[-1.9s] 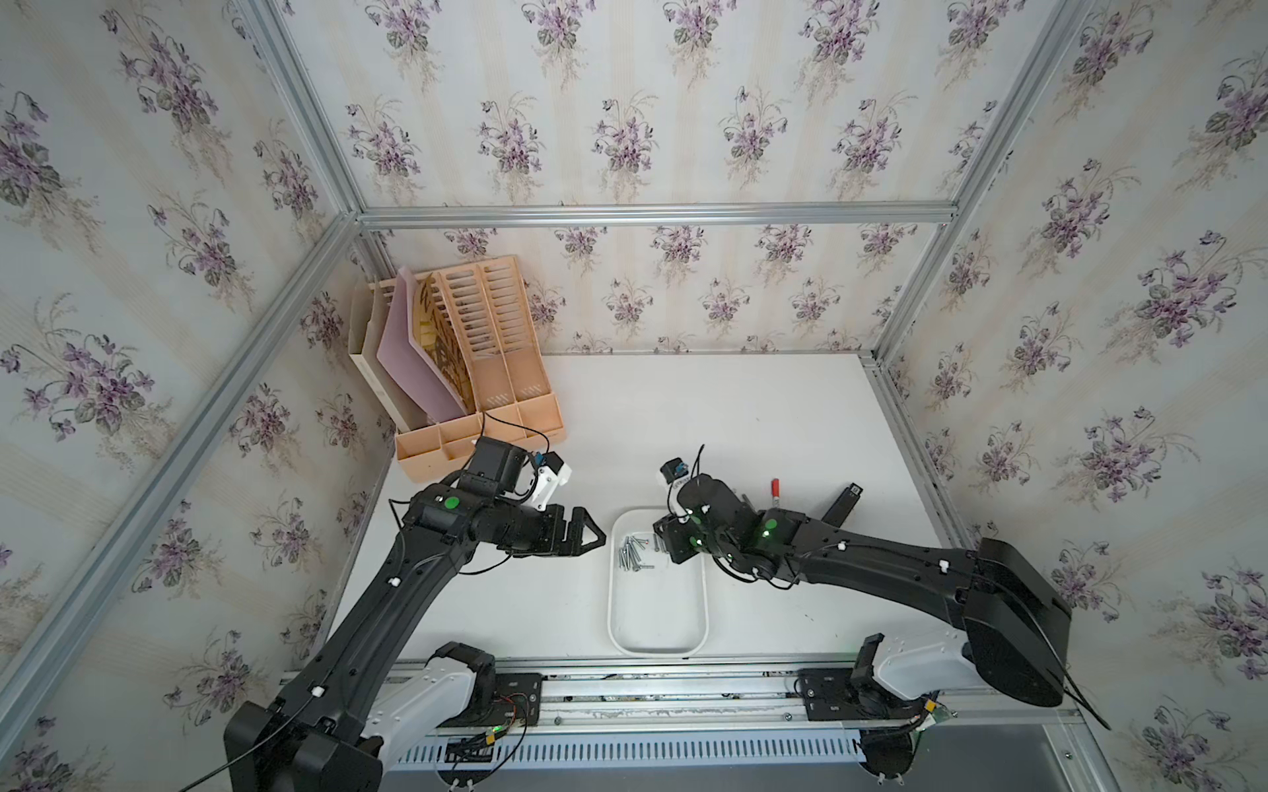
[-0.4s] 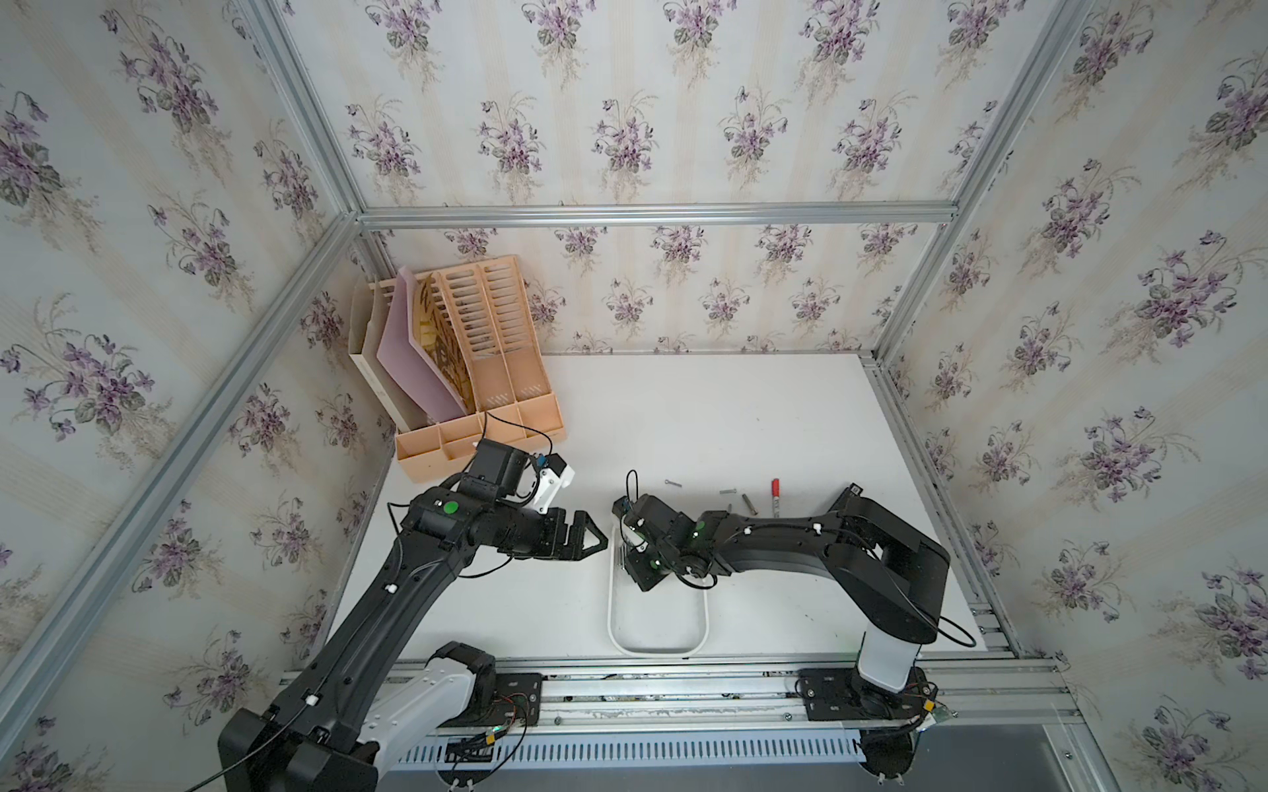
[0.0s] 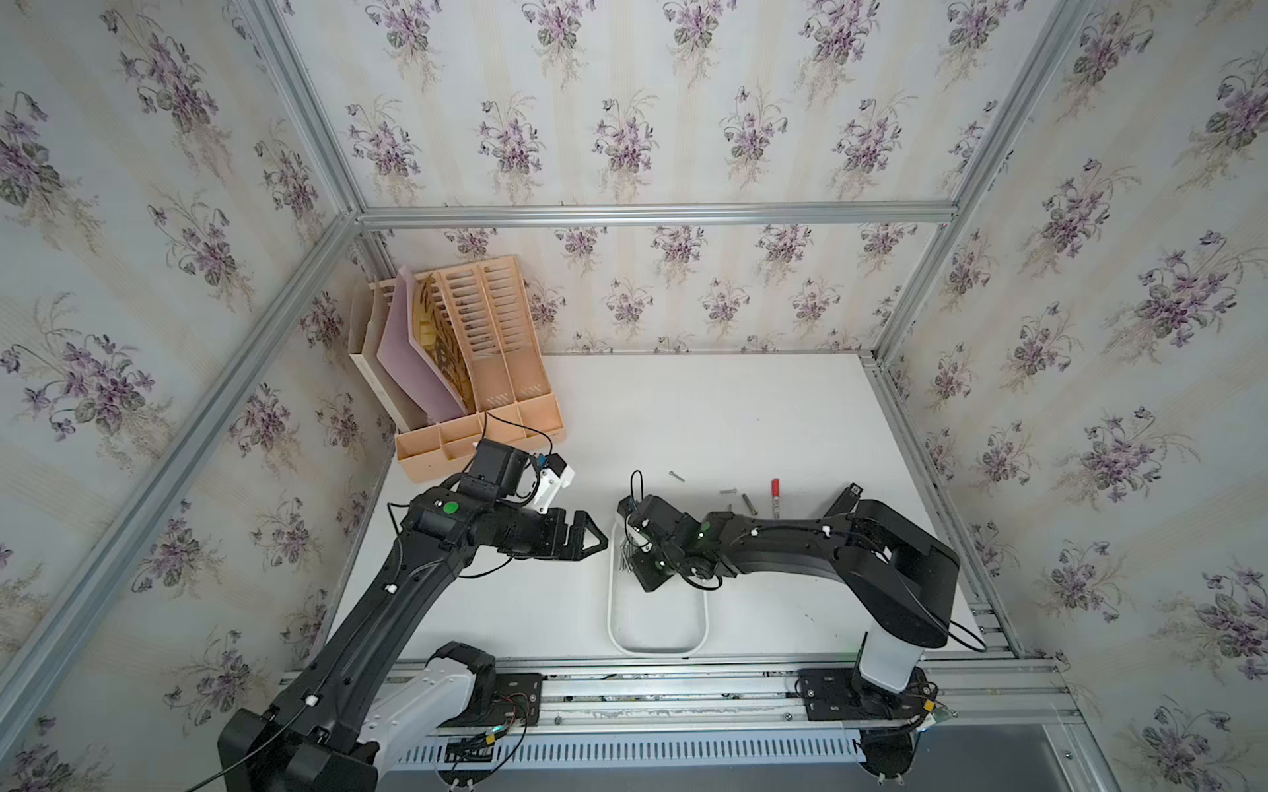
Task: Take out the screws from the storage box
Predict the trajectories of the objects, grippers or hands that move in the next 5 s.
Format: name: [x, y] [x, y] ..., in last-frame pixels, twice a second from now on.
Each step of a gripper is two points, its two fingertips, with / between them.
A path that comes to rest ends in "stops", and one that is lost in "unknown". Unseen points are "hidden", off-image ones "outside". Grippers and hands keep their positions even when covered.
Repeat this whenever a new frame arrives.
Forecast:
robot's right gripper: [635, 567]/[636, 566] [635, 561]/[638, 559] [633, 551]/[638, 548] [634, 547]/[636, 546] [654, 532]/[655, 531] [722, 498]/[724, 498] [718, 514]/[719, 514] [715, 509]/[725, 510] [688, 512]/[698, 509] [647, 547]/[654, 544] [645, 557]/[653, 553]

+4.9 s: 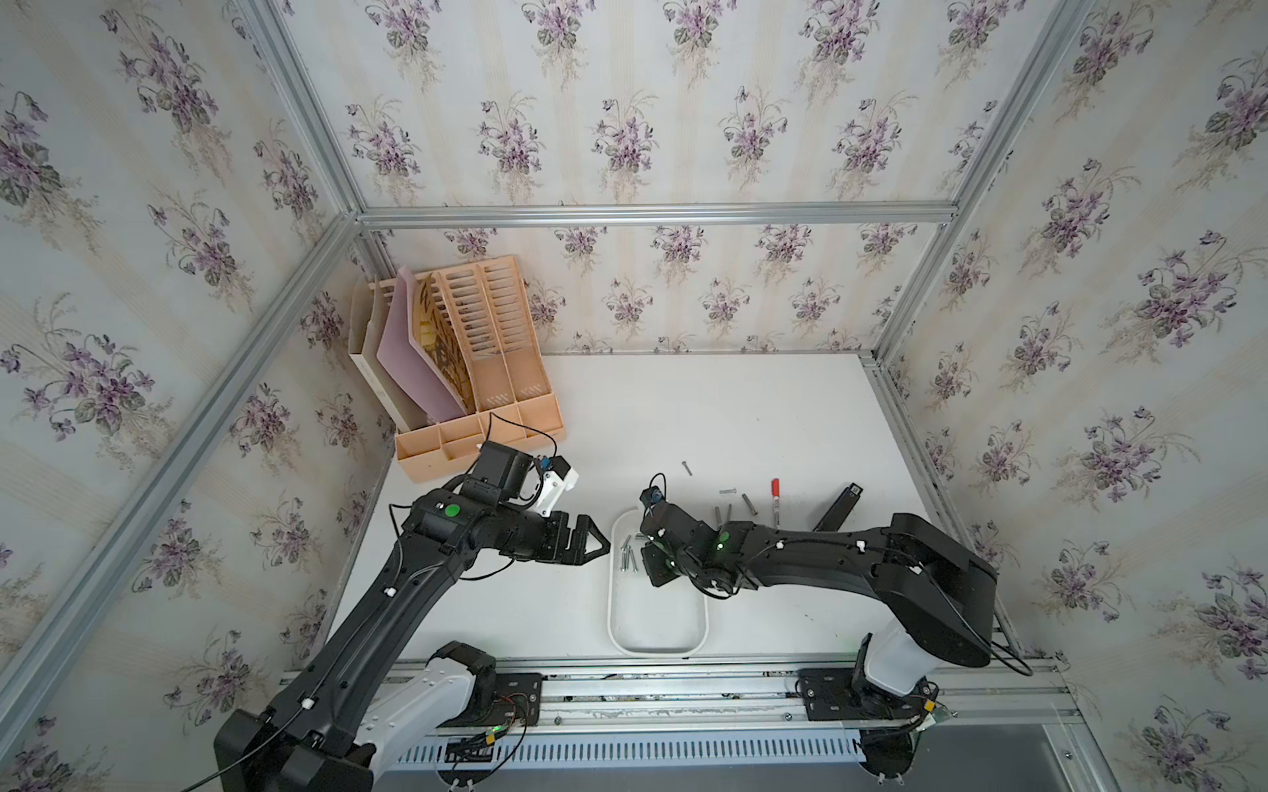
robot's right gripper: [645, 556]/[653, 552] [644, 559]/[652, 555] [643, 554]/[647, 552] [650, 554]/[651, 553] [697, 513]/[698, 512] [710, 523]/[711, 523] [706, 524]/[715, 524] [698, 515]/[708, 514] [659, 545]/[665, 541] [659, 558]/[665, 554] [658, 559]/[666, 555]

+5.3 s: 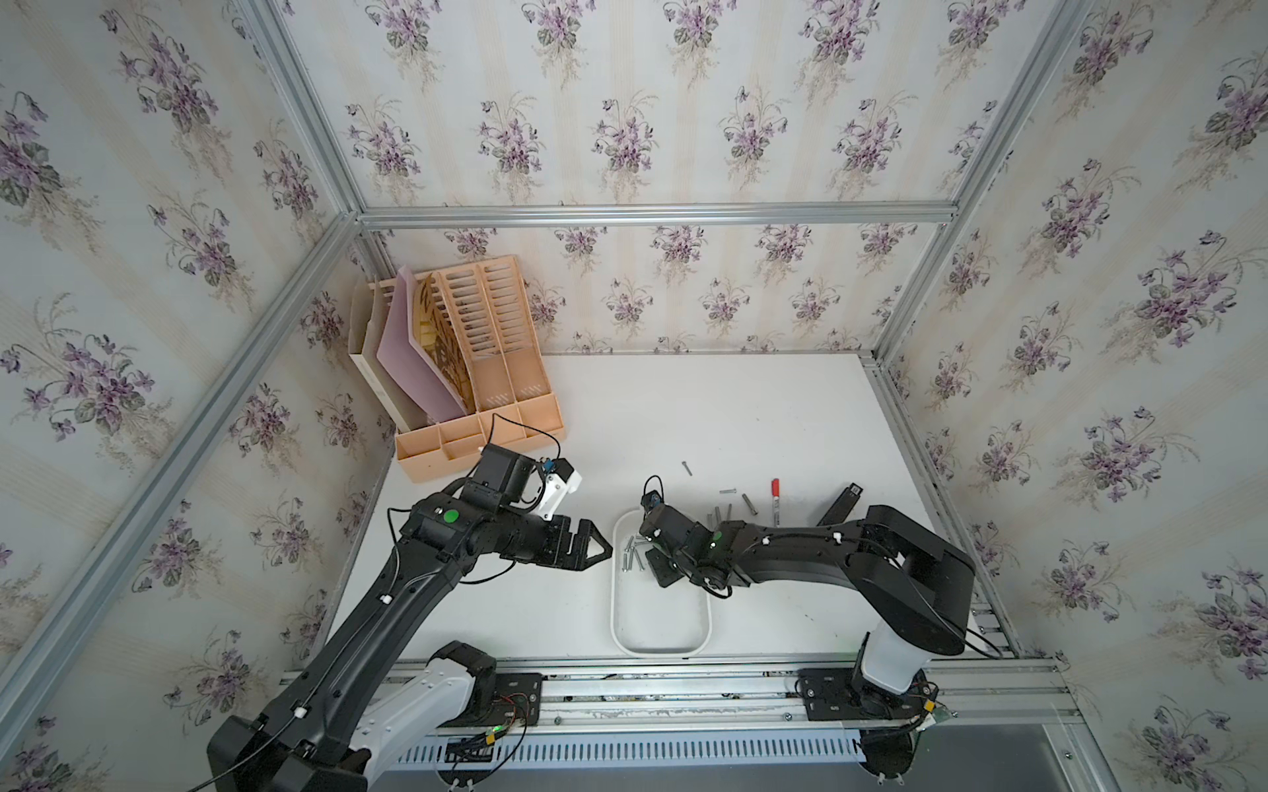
robot's right gripper: [658, 556]/[661, 554] [661, 557]/[662, 556] [713, 514]/[714, 514] [731, 527]/[732, 527] [729, 524]/[737, 525] [704, 521]/[711, 520] [663, 542]/[668, 540] [656, 542]/[661, 539] [658, 541]/[661, 540] [654, 541]/[661, 538] [663, 536]/[665, 536]

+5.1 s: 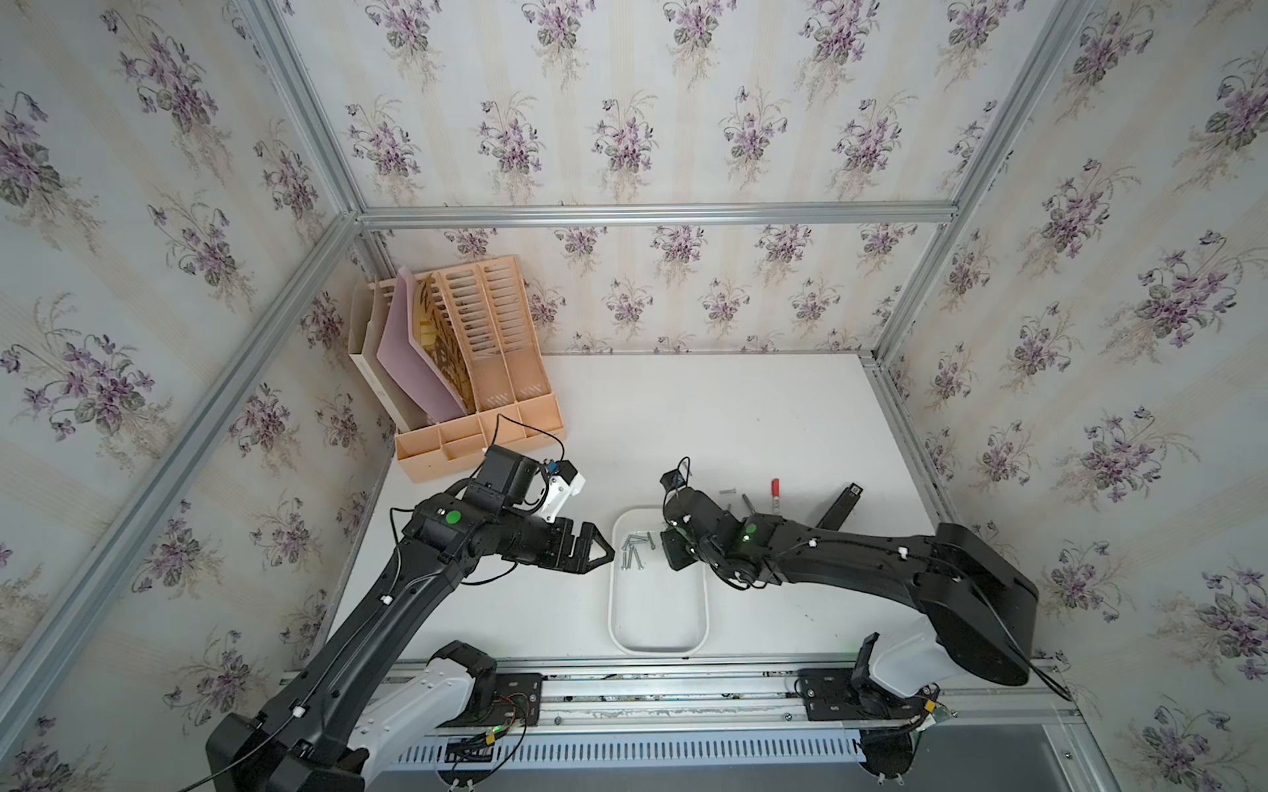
robot's right gripper: [668, 532]/[669, 532] [729, 501]/[731, 501] [738, 515]/[740, 515] [735, 517]/[740, 518] [732, 510]/[739, 510] [670, 528]/[676, 525] [660, 541]/[668, 537] [661, 548]/[668, 544] [658, 545]/[658, 545] [666, 542]/[667, 542] [667, 540]/[670, 539]

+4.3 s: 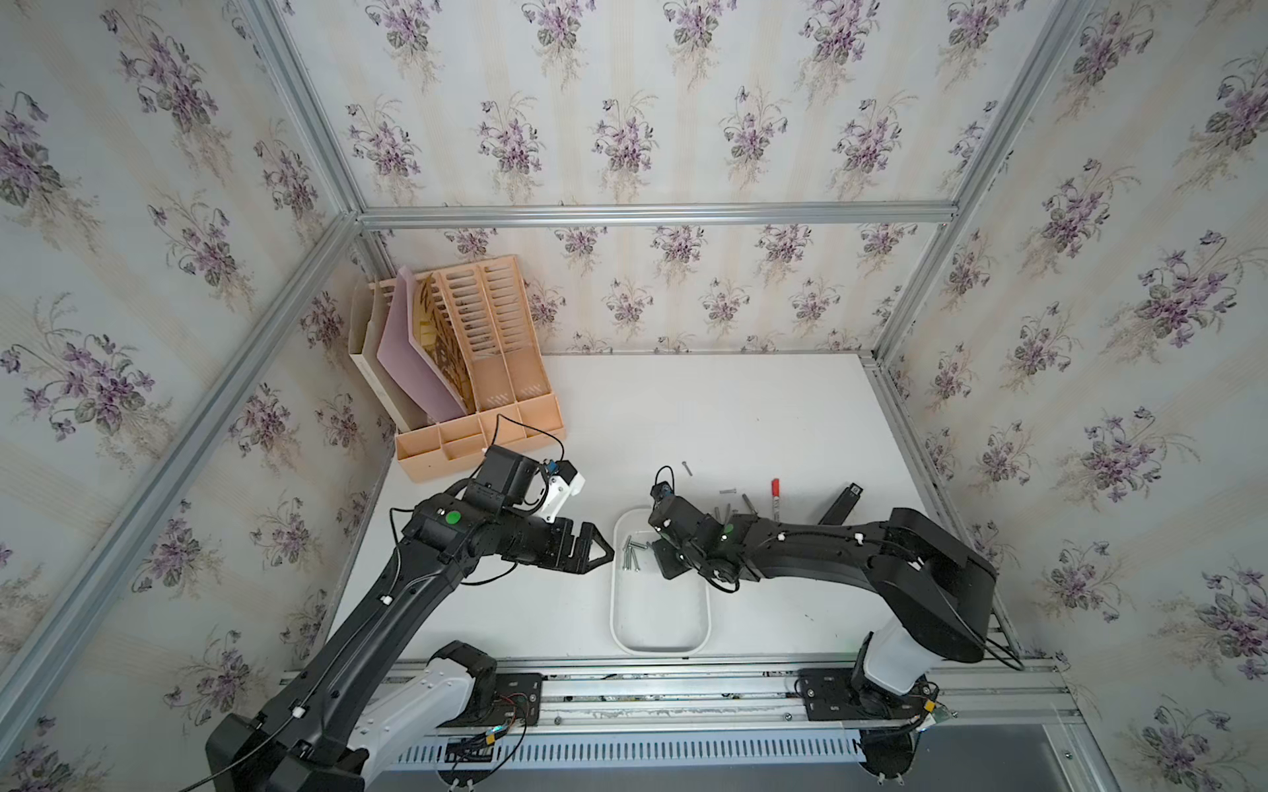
robot's right gripper: [664, 547]/[665, 547] [663, 540]/[666, 539] [667, 542]/[672, 539] [664, 545]/[669, 543] [662, 541]/[663, 541] [676, 530]/[676, 530] [735, 501]/[736, 501] [743, 516]/[744, 516] [736, 518]/[740, 518] [732, 515]/[738, 516] [682, 524]/[690, 521]

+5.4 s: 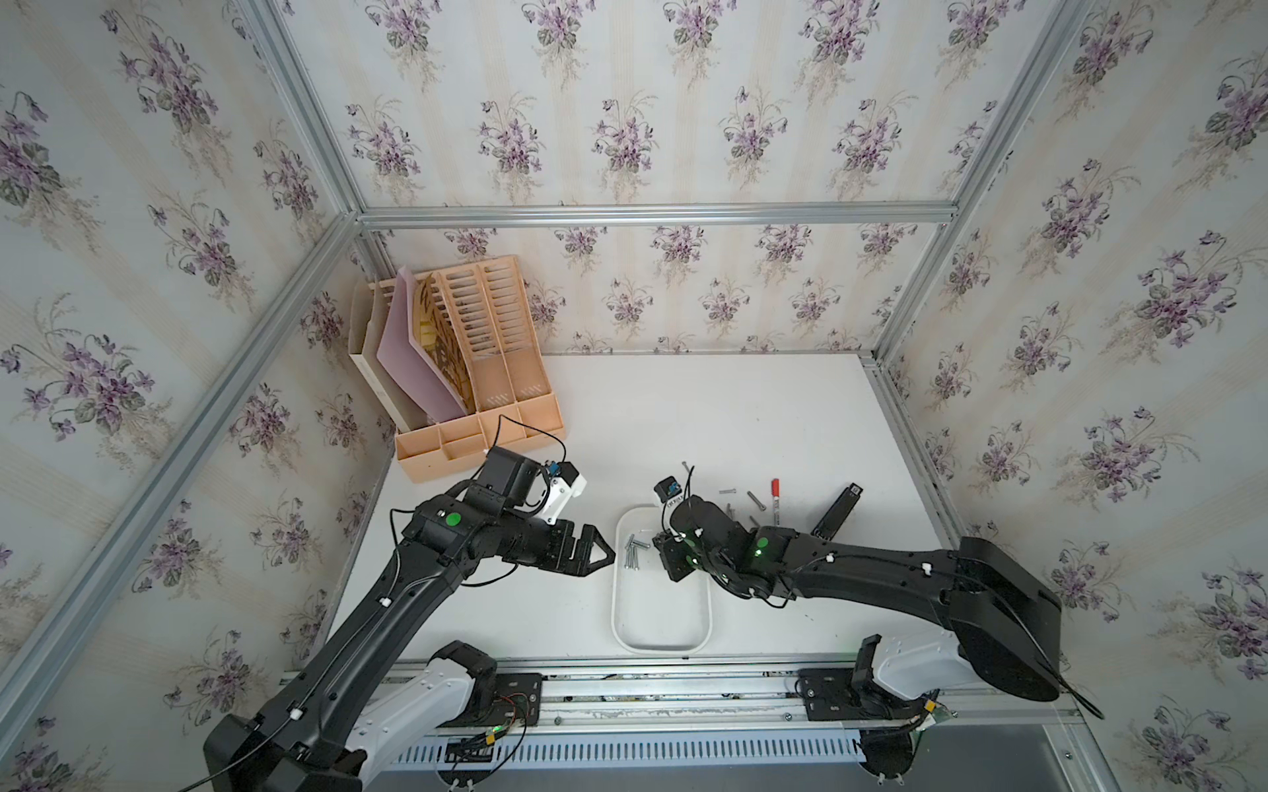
robot's right gripper: [654, 542]/[662, 536] [657, 544]/[665, 539] [663, 542]/[672, 538] [660, 543]/[663, 542] [666, 536]/[669, 535] [685, 519]/[688, 518] [725, 502]/[728, 502] [739, 517]/[742, 517] [737, 519]/[740, 520] [738, 513]/[744, 514] [729, 503]/[735, 504]

